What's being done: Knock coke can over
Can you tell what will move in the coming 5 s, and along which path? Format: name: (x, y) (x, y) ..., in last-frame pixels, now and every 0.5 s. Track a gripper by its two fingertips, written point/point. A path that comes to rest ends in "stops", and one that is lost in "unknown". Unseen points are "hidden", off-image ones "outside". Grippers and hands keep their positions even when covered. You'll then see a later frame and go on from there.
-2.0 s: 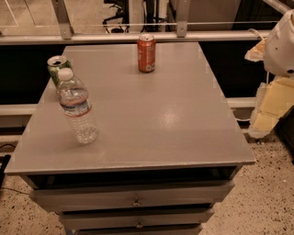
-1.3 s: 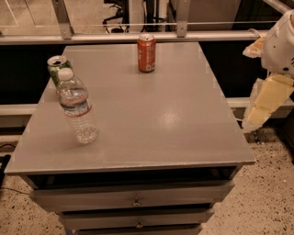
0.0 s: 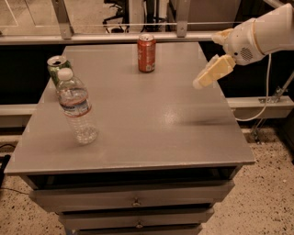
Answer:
robot gripper: (196, 85)/(213, 38) (189, 75)/(209, 32) (179, 63)/(201, 28) (173, 57)/(195, 27) (168, 54)/(187, 26) (163, 53)/(179, 26) (162, 54)/(179, 27) (154, 59)/(170, 29) (147, 61)/(161, 31) (143, 63)/(153, 32) (138, 64)/(145, 34)

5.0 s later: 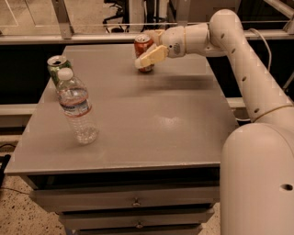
red coke can: (145, 54) (144, 54) (151, 53) (146, 53) (148, 54) (148, 54) (148, 54) (148, 54) (148, 54) (146, 54) (143, 56)
robot gripper: (138, 64)/(145, 34) (143, 63)/(144, 30) (147, 64)/(144, 29) (154, 65)/(153, 29) (166, 62)/(172, 28) (163, 61)/(171, 28) (158, 62)/(166, 29) (152, 64)/(159, 31) (150, 64)/(154, 32) (149, 65)/(148, 32) (148, 67)/(141, 34)

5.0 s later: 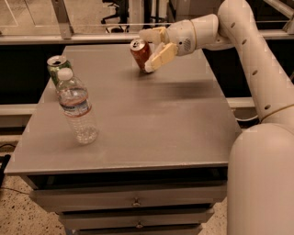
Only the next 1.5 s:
red coke can: (143, 56) (134, 68) (130, 74) (130, 74)
robot gripper: (148, 67)/(141, 34) (149, 73)/(139, 40) (154, 71)/(147, 38) (169, 65)/(170, 29)

